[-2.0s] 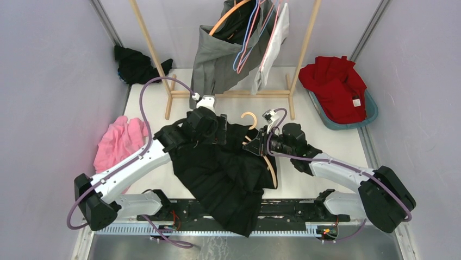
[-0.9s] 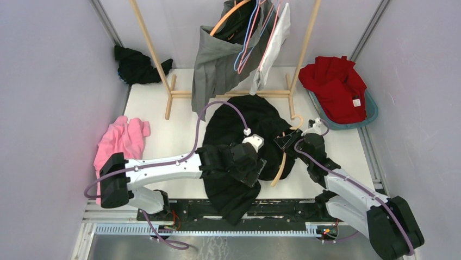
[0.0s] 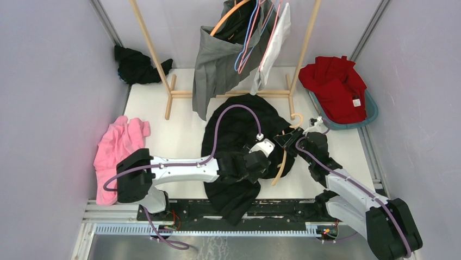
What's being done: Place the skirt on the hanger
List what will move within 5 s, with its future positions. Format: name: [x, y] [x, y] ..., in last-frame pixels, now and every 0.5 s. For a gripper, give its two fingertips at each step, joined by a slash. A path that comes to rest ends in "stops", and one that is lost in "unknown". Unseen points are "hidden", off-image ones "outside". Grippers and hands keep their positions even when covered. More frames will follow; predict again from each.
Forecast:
beige plastic hanger: [284, 145] [283, 142] [283, 140] [282, 138] [281, 136] [281, 135] [281, 133] [279, 132] [278, 132] stops
robot's left gripper: [246, 162]/[257, 171] [254, 168]/[254, 168] [245, 170]/[245, 170] [243, 170]/[243, 170] [240, 174]/[240, 174] [247, 175]/[247, 175] [252, 176]/[252, 176] [263, 177]/[263, 177] [273, 181]/[273, 181] [285, 173]/[285, 173] [282, 157]/[282, 157]
robot's right gripper: [275, 138]/[275, 138] [274, 135]/[275, 136] [275, 131]/[276, 132] [275, 129]/[276, 131] [275, 128]/[275, 130] [274, 126]/[275, 127] [273, 125]/[273, 126] [271, 124]/[272, 125] [269, 124]/[269, 125] [264, 125]/[264, 126] [265, 128]/[266, 129]

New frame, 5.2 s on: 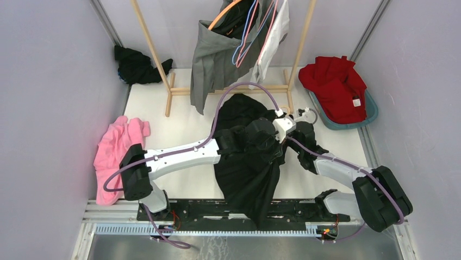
black pleated skirt: [251, 157] [253, 162] [252, 174] [249, 177] [251, 180] [250, 180] [250, 181] [250, 182] [246, 182] [244, 181] [248, 177]
beige plastic hanger: [274, 129] [268, 126] [260, 136] [258, 141] [259, 141] [258, 142] [258, 143] [258, 143] [259, 141] [261, 143] [264, 139]
robot's left gripper: [281, 152]/[281, 152] [282, 142]/[284, 144] [254, 113]/[266, 120] [212, 134]/[226, 136] [213, 128]/[225, 131] [220, 121]/[230, 125] [224, 127]/[233, 132] [225, 129]/[225, 129] [210, 120]/[210, 120] [206, 120]/[206, 120] [205, 117]/[207, 117]
robot's right gripper: [262, 130]/[263, 131] [255, 132]/[256, 132] [254, 147]/[255, 146] [254, 150]/[255, 150] [254, 149]/[255, 149] [253, 150]/[254, 150] [253, 151]/[254, 151] [253, 151]/[254, 151] [253, 149]/[254, 148] [256, 149]/[257, 148] [258, 145]/[259, 144]

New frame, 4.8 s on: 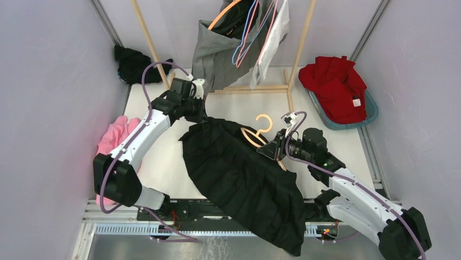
black pleated skirt: [245, 181] [251, 172] [261, 158] [286, 152] [318, 151] [312, 120] [294, 83] [281, 68] [286, 64] [286, 60] [277, 54]
beige plastic hanger: [263, 144] [266, 134] [274, 128] [305, 132] [340, 129] [329, 90] [306, 47] [291, 27] [298, 24] [298, 20] [287, 15]
grey pleated skirt: [224, 49] [224, 49] [224, 49] [224, 49] [224, 49] [224, 49] [224, 49] [225, 50] [233, 54] [237, 57] [233, 56]
white garment: [270, 41] [270, 41] [270, 41] [270, 41] [270, 41] [269, 41] [265, 41] [262, 43] [266, 44] [265, 45] [258, 46]
blue wire hanger: [249, 29] [249, 29] [249, 29] [249, 29] [249, 29] [249, 29] [249, 29] [249, 29] [259, 29] [264, 29] [259, 29]
pink wire hanger: [254, 31] [254, 31] [254, 31] [254, 31] [254, 31] [254, 31] [253, 31] [252, 31] [262, 30] [266, 30] [262, 31]
robot's left gripper: [206, 119]/[206, 119] [202, 109]/[205, 110] [188, 93]/[197, 93] [186, 93]/[195, 94] [186, 94]/[195, 94] [182, 96]/[202, 97] [183, 99]/[203, 101] stops
robot's right gripper: [258, 149]/[259, 148] [260, 139]/[261, 138] [265, 132]/[267, 130] [290, 132]/[291, 130] [332, 128]/[334, 126] [324, 90]/[326, 89] [302, 46]/[304, 46] [283, 30]/[285, 30] [285, 27]/[287, 26] [290, 21]/[292, 21] [282, 13]/[284, 13]

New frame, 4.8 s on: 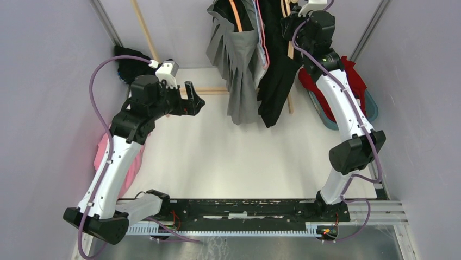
black pleated skirt: [278, 57] [275, 48] [272, 43] [272, 39] [272, 39] [273, 39] [275, 40] [278, 44] [282, 50] [286, 55] [284, 60]
beige plastic hanger: [289, 18] [284, 10] [282, 6] [281, 2] [281, 2] [282, 2] [284, 2] [288, 5] [291, 11] [294, 16] [291, 23]
white garment: [260, 45] [256, 46] [259, 45] [259, 45] [259, 45] [259, 45] [261, 45] [264, 46] [266, 49] stops
robot's right gripper: [283, 19]/[285, 19] [278, 4]/[280, 4] outside outside outside outside outside [280, 0]/outside [284, 4]/[286, 4] [287, 13]/[289, 13] [284, 23]/[286, 23]

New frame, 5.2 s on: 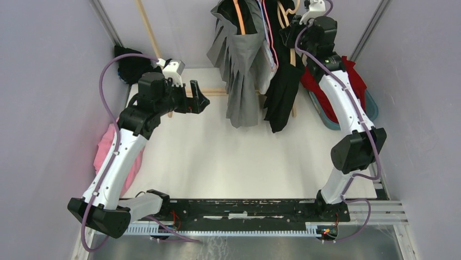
black pleated skirt: [284, 61] [285, 58] [279, 51] [275, 50] [274, 50] [275, 47] [275, 42] [274, 39] [275, 49] [280, 55] [284, 56]
beige plastic hanger: [289, 27] [295, 24] [290, 17] [285, 16] [284, 16] [285, 13] [286, 8] [285, 5] [284, 16] [288, 21] [293, 22]
robot's left gripper: [190, 99]/[208, 101] [190, 99]/[208, 101] [190, 99]/[208, 101] [190, 99]/[208, 101] [190, 99]/[208, 101] [190, 99]/[208, 101] [189, 99]/[208, 101] [189, 100]/[208, 102] [196, 108]/[211, 105] [210, 92]/[215, 91] [213, 73]/[218, 71]
robot's right gripper: [282, 30]/[284, 30] [287, 23]/[289, 23] [283, 13]/[285, 13] [278, 14]/[280, 14] [277, 14]/[279, 14] [278, 12]/[280, 12] outside outside [274, 21]/[276, 21] [279, 20]/[281, 20] [285, 20]/[287, 20]

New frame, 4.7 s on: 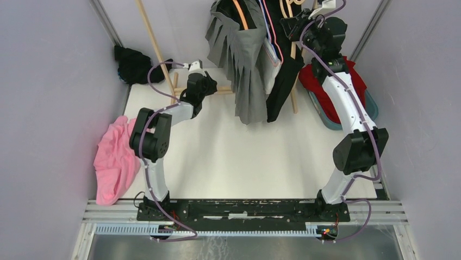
black pleated skirt: [283, 55] [285, 57] [283, 62] [285, 62] [281, 57] [275, 51] [271, 46] [276, 53] [278, 61] [279, 65] [280, 69]
beige plastic hanger: [292, 21] [294, 23] [292, 31] [295, 31] [290, 26] [283, 20] [278, 16] [277, 21] [279, 25] stops
wooden clothes rack: [230, 42] [230, 42] [230, 44] [228, 51] [227, 54] [225, 56] [225, 57] [225, 60] stops
grey pleated skirt: [240, 56] [241, 55] [238, 57] [241, 62] [241, 64] [241, 66] [240, 67] stops
orange hanger: [240, 9] [241, 9] [240, 12] [241, 19] [241, 22] [241, 25] [241, 27] [243, 30] stops
white garment: [267, 48] [269, 47] [267, 48] [269, 51] [268, 52] [266, 52] [265, 52] [268, 56] [267, 57] [264, 57] [263, 57]
blue wire hanger: [269, 28] [269, 28] [267, 29] [269, 34] [269, 36] [268, 37] [266, 38] [268, 41] [267, 42] stops
pink wire hanger: [272, 29] [272, 29] [270, 30] [271, 35] [271, 37] [269, 37] [268, 38] stops
robot's left gripper: [214, 83]/[216, 82] [215, 72]/[221, 70] [217, 85]/[222, 83] [226, 93]/[231, 92] [230, 98]/[235, 98] [230, 99]/[235, 98] [230, 100]/[235, 99] [227, 103]/[233, 102] [219, 106]/[227, 105] [203, 101]/[215, 100] [185, 101]/[187, 101]
robot's right gripper: [284, 19]/[285, 19] [285, 21]/[286, 21] [282, 30]/[284, 30] [285, 29]/[287, 29] [280, 19]/[282, 19] [273, 16]/[275, 16] [268, 14]/[269, 13] [263, 21]/[267, 20] [277, 24]/[292, 21] [308, 36]/[329, 36] [313, 77]/[332, 79]

